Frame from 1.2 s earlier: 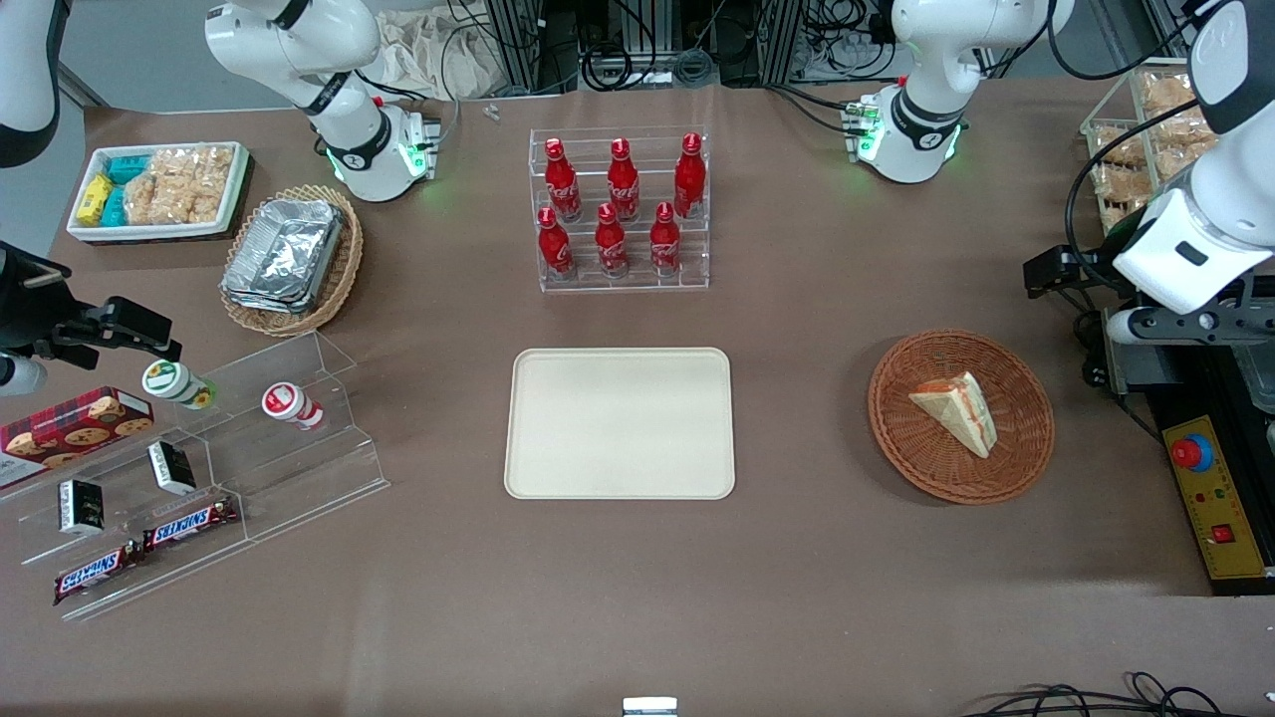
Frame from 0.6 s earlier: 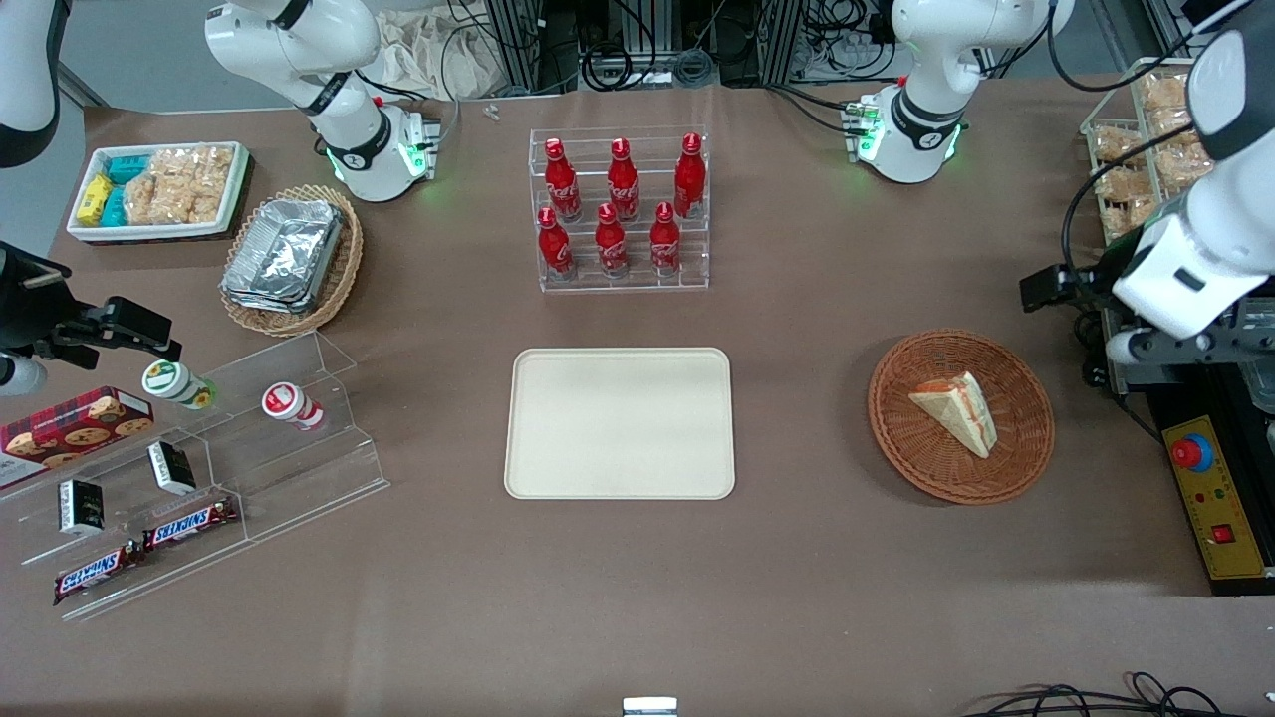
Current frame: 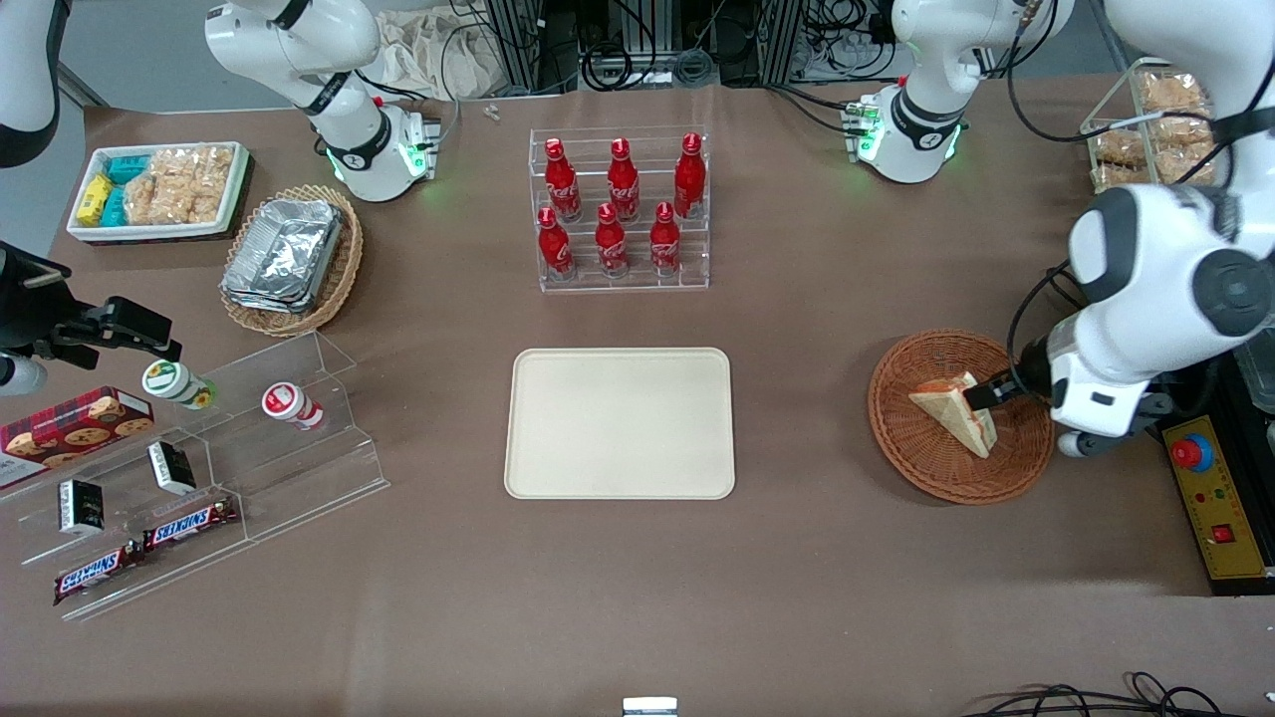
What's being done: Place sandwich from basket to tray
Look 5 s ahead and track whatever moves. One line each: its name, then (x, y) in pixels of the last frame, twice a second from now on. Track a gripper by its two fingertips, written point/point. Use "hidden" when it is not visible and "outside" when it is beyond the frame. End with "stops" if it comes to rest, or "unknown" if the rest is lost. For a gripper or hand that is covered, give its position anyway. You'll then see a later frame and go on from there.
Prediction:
triangular sandwich: (958, 410) (958, 410) (959, 413) (933, 415) (871, 411) (808, 408) (753, 421) (717, 431) (704, 428) stops
gripper: (973, 407)/(1024, 378) (946, 416)/(987, 383) (937, 419)/(964, 394) (966, 409)/(979, 397) (926, 355)/(939, 351) (798, 360)/(811, 359) (739, 398)/(752, 398) (700, 415)/(712, 416) (692, 411)/(707, 413) (690, 417)/(742, 419) (788, 416)/(856, 409)

